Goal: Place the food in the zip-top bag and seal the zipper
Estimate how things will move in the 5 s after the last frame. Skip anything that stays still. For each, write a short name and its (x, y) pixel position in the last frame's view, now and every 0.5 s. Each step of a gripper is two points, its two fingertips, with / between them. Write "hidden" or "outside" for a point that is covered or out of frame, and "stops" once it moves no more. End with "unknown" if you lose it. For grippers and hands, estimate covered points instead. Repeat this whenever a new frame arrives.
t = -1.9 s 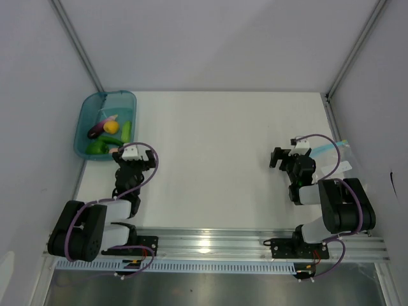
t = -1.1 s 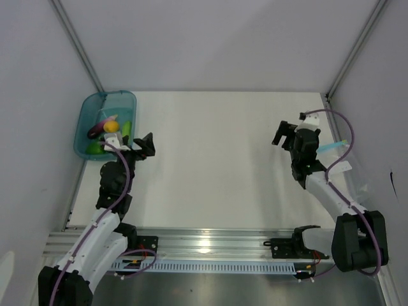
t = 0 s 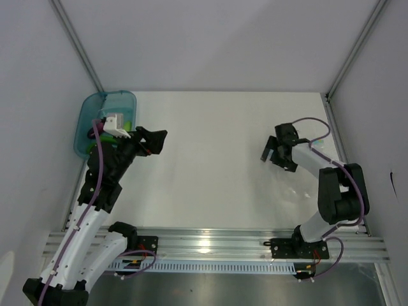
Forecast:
clear zip-top bag with blue zipper: (296, 171) (279, 165) (262, 160) (235, 152) (233, 149) (233, 149) (233, 149) (220, 147) (231, 136) (219, 146) (214, 146)
robot's left gripper: (146, 130)/(165, 130) (157, 133)/(175, 136) (172, 137)/(185, 141) (172, 139)/(185, 140) (163, 137)/(178, 136) (148, 137)/(166, 131) (138, 137)/(156, 129) (154, 141)/(168, 134) (174, 137)/(188, 129) (187, 144)/(201, 135) (191, 144)/(201, 138)
robot's right gripper: (265, 161)/(284, 168) (229, 151)/(250, 152) (291, 154)/(308, 168) (234, 167)/(252, 173) (241, 144)/(259, 151) (253, 129)/(268, 136) (244, 134)/(251, 138) (234, 130)/(234, 130) (222, 134)/(222, 134) (211, 153)/(211, 153) (203, 153)/(203, 153)

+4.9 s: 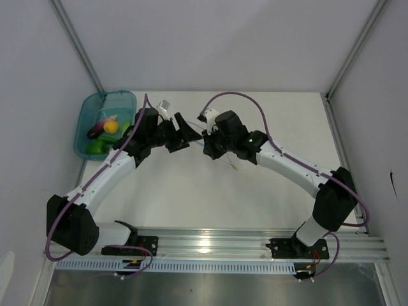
clear zip-top bag with blue zipper: (214, 146) (214, 146) (210, 150) (210, 152) (211, 152) (213, 153) (215, 155) (217, 158) (216, 161) (215, 161) (219, 159)
robot's left gripper: (190, 144)/(201, 137) (199, 142)/(199, 142) (200, 142)/(200, 142) (200, 142)/(200, 142) (200, 144)/(200, 144) (199, 145)/(199, 145) (197, 158)/(197, 158) (195, 156)/(197, 156) (171, 141)/(188, 140) (135, 134)/(154, 125) (116, 134)/(127, 123)
robot's right gripper: (204, 152)/(204, 152) (203, 157)/(206, 154) (197, 157)/(216, 144) (199, 140)/(216, 130) (205, 151)/(214, 144) (214, 147)/(214, 147) (226, 136)/(226, 136) (223, 145)/(223, 145) (215, 148)/(215, 148) stops

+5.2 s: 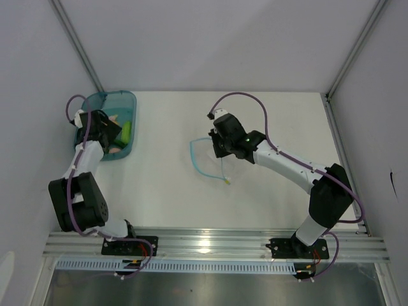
clear zip-top bag with blue zipper: (219, 159) (220, 161) (220, 162) (220, 162) (220, 162) (221, 160) (223, 156) (221, 156) (218, 157) (212, 154) (211, 153)
green bell pepper: hidden (97, 148) (98, 149) (99, 150) (99, 150) (106, 146) (115, 138) (167, 137) (193, 143) (200, 152) (208, 160)
robot's left gripper: (109, 142)/(118, 129) (90, 152)/(97, 135) (94, 154)/(99, 137) (97, 157)/(102, 142) (98, 158)/(101, 143) (95, 152)/(99, 136) (110, 144)/(117, 128) (169, 139)/(180, 129) (188, 155)/(199, 147) (194, 156)/(205, 149) (191, 157)/(206, 148)
robot's right gripper: (215, 150)/(215, 150) (215, 152)/(215, 152) (215, 153)/(215, 153) (215, 153)/(215, 153) (215, 153)/(215, 153) (217, 153)/(217, 153) (218, 147)/(218, 147) (215, 150)/(215, 150) (212, 148)/(212, 148) (208, 146)/(208, 146) (208, 144)/(208, 144)

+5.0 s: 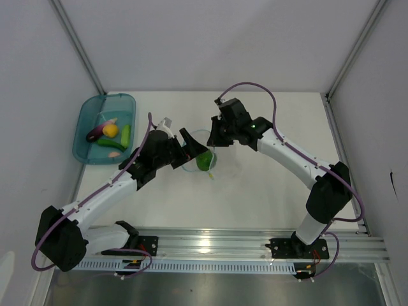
clear zip-top bag with blue zipper: (210, 153) (213, 154) (217, 158) (220, 161) (222, 164) stops
green bell pepper: (206, 160) (224, 157) (230, 158) (232, 159) stops
robot's left gripper: (191, 157)/(206, 148) (184, 153)/(201, 145) (145, 142)/(159, 128) (118, 136)/(128, 121) (113, 131)/(121, 118) (113, 139)/(122, 127) (117, 140)/(127, 129) (120, 139)/(127, 133) (120, 137)/(125, 133) (117, 135)/(122, 131) (113, 130)/(117, 126)
robot's right gripper: (208, 144)/(208, 144) (210, 142)/(210, 142) (214, 148)/(214, 148) (214, 152)/(214, 152) stops

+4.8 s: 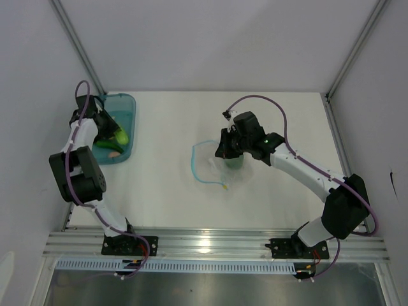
light green gourd: (120, 133) (119, 127) (149, 127) (187, 151) (218, 164) (226, 167) (226, 167) (226, 169) stops
robot's left gripper: (115, 134)/(120, 130) (114, 128)/(118, 124) (144, 129)/(148, 126) (180, 150)/(184, 148) (197, 166)/(197, 166) (186, 151)/(191, 150) (149, 143)/(160, 133) (111, 139)/(117, 124) (104, 145)/(105, 129) (106, 140)/(105, 124) (105, 137)/(105, 122)

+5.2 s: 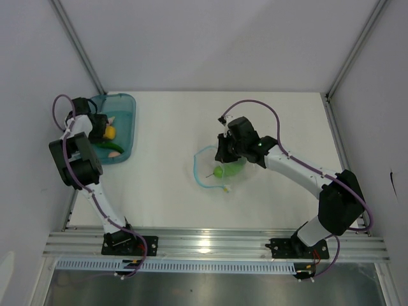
clear zip-top bag with blue zipper: (224, 167) (224, 167) (224, 167) (225, 167) (226, 168) (227, 166) (224, 164) (218, 161) (218, 160) (220, 158) (222, 157)
green bell pepper: (237, 159) (237, 159) (237, 159) (237, 159) (238, 159) (239, 158) (237, 158) (232, 161) (233, 160) (228, 160) (224, 159)
orange fruit: (108, 133) (108, 133) (108, 133) (111, 133) (129, 132) (165, 146) (194, 162) (205, 165) (211, 166) (220, 170) (229, 173)
robot's left gripper: (107, 140)/(108, 125) (108, 140)/(109, 127) (108, 139)/(109, 128) (111, 138)/(112, 127) (126, 141)/(127, 129) (161, 141)/(166, 134) (195, 171)/(202, 167) (200, 161)/(209, 158) (201, 154)/(217, 148) (184, 148)/(200, 143) (161, 146)/(176, 137)
robot's right gripper: (216, 158)/(216, 158) (216, 158)/(216, 158) (216, 158)/(216, 158) (216, 159)/(216, 159) (219, 159)/(219, 159) (220, 159)/(220, 159) (216, 153)/(216, 153) (213, 151)/(213, 151) (216, 149)/(216, 149) (219, 150)/(219, 150) (227, 136)/(227, 136)

